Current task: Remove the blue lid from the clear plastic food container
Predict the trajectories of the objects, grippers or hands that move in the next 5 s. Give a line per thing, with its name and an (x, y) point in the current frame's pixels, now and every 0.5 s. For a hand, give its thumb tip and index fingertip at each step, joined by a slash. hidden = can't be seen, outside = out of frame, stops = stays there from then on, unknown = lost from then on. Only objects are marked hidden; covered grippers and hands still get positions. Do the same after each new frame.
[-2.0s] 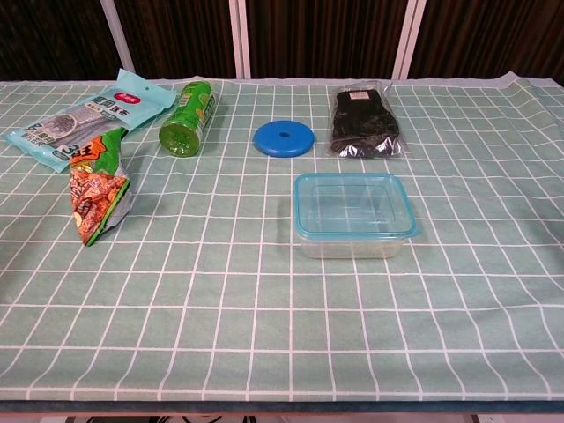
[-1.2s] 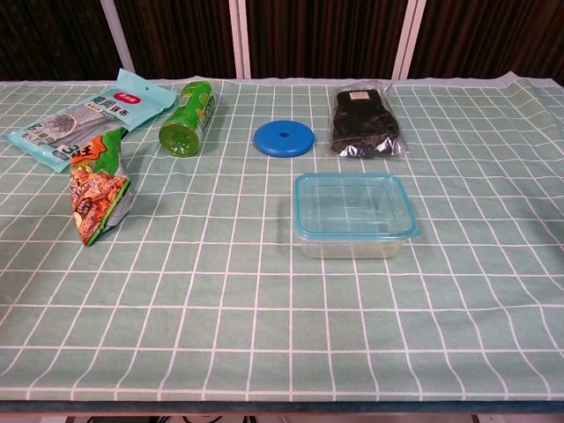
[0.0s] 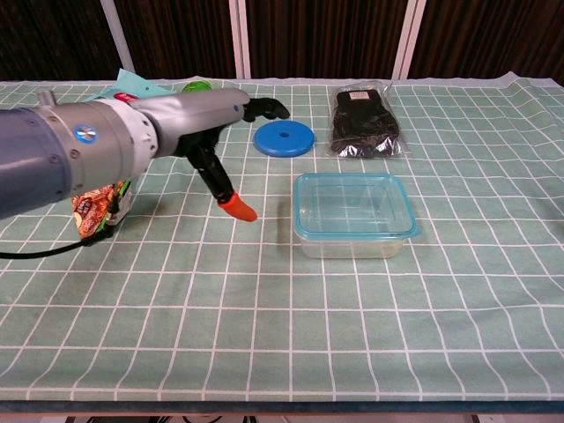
blue translucent lid: (354, 205) (354, 205) (360, 200) (358, 186) (328, 183) (289, 201) (296, 203) (311, 218) (325, 227) (329, 229) (332, 231)
clear plastic food container: (352, 219) (352, 219) (358, 214) (357, 200) (327, 196) (289, 213) (295, 215) (310, 230) (323, 240) (327, 241) (330, 244)
left robot hand: (256, 218)/(288, 115) (320, 245)/(345, 149) (349, 247)/(363, 160) (345, 233)/(366, 150) (303, 228)/(347, 143) (256, 244)/(320, 167) (264, 247)/(326, 168) (277, 262)/(340, 183) (292, 271)/(355, 193) (297, 274)/(359, 195) (299, 277)/(362, 198)
right robot hand: outside outside outside outside outside (528, 256)/(500, 132) (387, 312)/(368, 192) (363, 283)/(359, 169) (366, 278)/(365, 167) (369, 279)/(369, 169) (368, 281)/(370, 170)

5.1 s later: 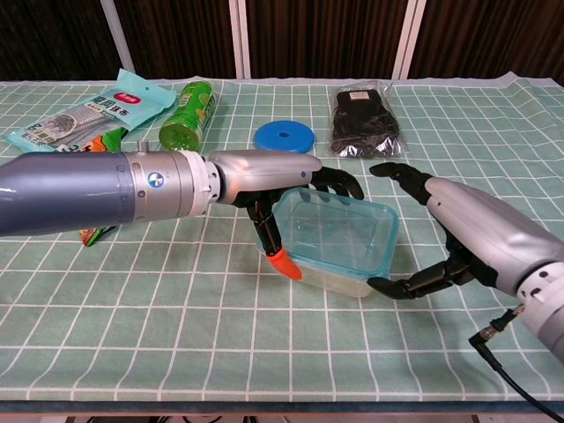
blue translucent lid: (332, 232) (330, 222) (329, 225) (325, 225) (327, 221) (328, 221) (330, 221) (331, 218) (333, 216) (342, 201) (360, 205)
clear plastic food container: (330, 244) (329, 241) (327, 244) (324, 245) (325, 241) (326, 242) (326, 245) (327, 244) (326, 245) (328, 238) (303, 254)
left robot hand: (300, 278)/(362, 198) (300, 271)/(360, 194) (298, 275)/(360, 199) (294, 278)/(358, 197) (294, 273)/(360, 185) (295, 275)/(361, 187) (290, 264)/(357, 177) (271, 251)/(339, 161) (218, 224)/(286, 132) (198, 204)/(263, 109) (185, 189)/(246, 93)
right robot hand: (368, 281)/(370, 170) (364, 264)/(374, 153) (360, 268)/(368, 153) (357, 263)/(368, 152) (357, 259)/(363, 152) (349, 260)/(346, 212) (344, 251)/(353, 232) (351, 245)/(360, 228) (349, 238)/(361, 225) (338, 209)/(367, 211) (337, 158)/(365, 157)

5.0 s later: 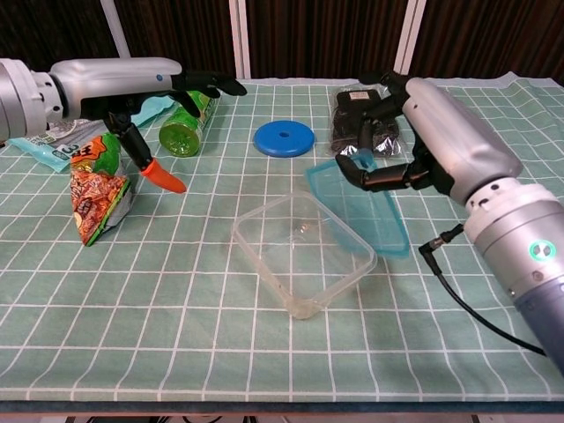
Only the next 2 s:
blue translucent lid: (360, 205) (396, 157) (450, 220) stops
left robot hand: (185, 189)/(246, 93) (180, 185)/(240, 85) (150, 177)/(211, 72) (22, 158)/(58, 24) outside
right robot hand: (337, 158)/(365, 157) (385, 109)/(412, 108) (470, 115)/(504, 41) outside outside

